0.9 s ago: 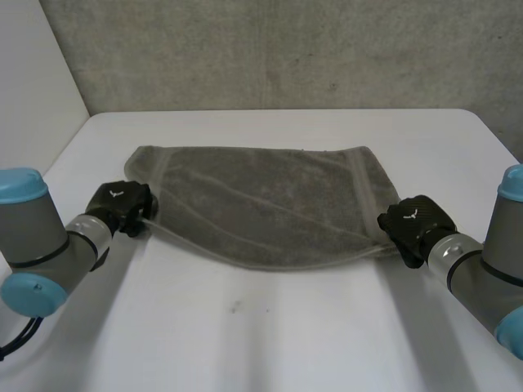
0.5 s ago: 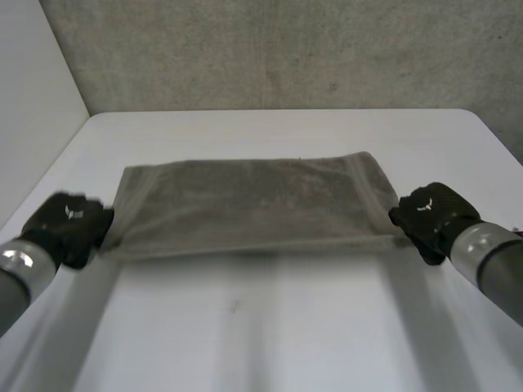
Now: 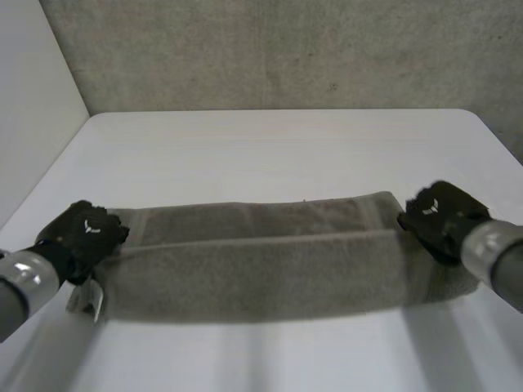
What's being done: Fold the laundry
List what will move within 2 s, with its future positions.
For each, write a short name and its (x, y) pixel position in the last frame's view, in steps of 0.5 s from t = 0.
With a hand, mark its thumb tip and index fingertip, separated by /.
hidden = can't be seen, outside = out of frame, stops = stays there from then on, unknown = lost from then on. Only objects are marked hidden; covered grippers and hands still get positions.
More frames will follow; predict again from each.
gray towel: (271, 260) (264, 252) (257, 244) stops
left hand: (101, 263)/(121, 244) (94, 242)/(118, 200) (87, 221)/(114, 155) (87, 222)/(114, 150) (91, 232)/(115, 163)
right hand: (419, 239)/(403, 226) (418, 237)/(397, 202) (416, 235)/(392, 179) (421, 253)/(395, 191) (426, 271)/(400, 212)

